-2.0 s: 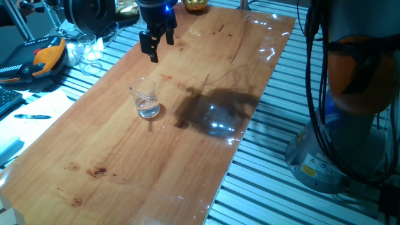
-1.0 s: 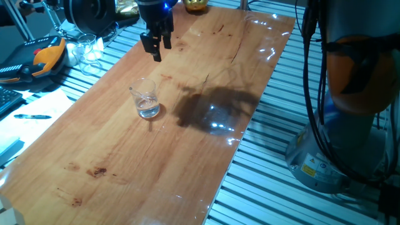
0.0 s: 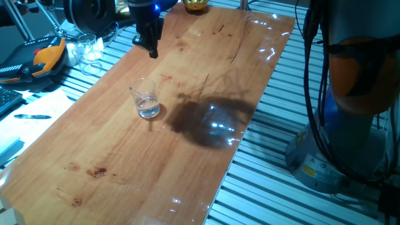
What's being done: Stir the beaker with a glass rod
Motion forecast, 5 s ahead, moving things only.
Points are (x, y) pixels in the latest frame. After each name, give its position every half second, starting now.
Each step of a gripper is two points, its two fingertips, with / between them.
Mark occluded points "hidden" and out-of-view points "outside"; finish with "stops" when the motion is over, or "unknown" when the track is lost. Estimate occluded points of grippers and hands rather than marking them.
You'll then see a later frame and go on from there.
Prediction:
gripper: (154, 56)/(155, 54) (150, 61)/(150, 61) (147, 68)/(147, 68) (144, 74)/(144, 74) (142, 78)/(142, 78) (140, 76)/(140, 76) (138, 77)/(138, 77) (138, 77)/(138, 77) (138, 77)/(138, 77) (138, 76)/(138, 76) (134, 78)/(134, 78)

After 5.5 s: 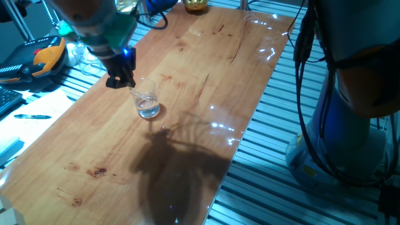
gripper: (131, 83)/(131, 83) (128, 90)/(132, 81) (127, 89)/(132, 80) (126, 91)/(130, 82) (126, 91)/(131, 83) (124, 95)/(132, 81) (128, 94)/(136, 80) stops

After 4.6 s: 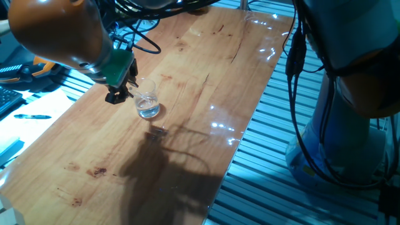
gripper: (130, 94)/(134, 85) (129, 94)/(134, 85) (130, 94)/(134, 86) (130, 95)/(135, 86) (132, 95)/(136, 86) (131, 95)/(135, 86) (132, 94)/(135, 87) (133, 92)/(134, 89) (133, 91)/(134, 88) (132, 88)/(133, 85) (131, 80)/(133, 77)

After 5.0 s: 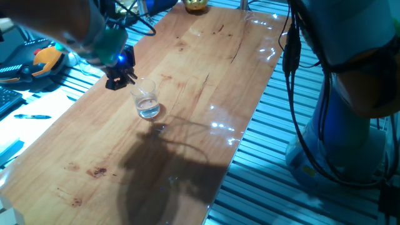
gripper: (131, 80)/(133, 77) (133, 75)/(134, 72) (135, 73)/(137, 71) (137, 74)/(139, 72) (137, 72)/(139, 70) stops

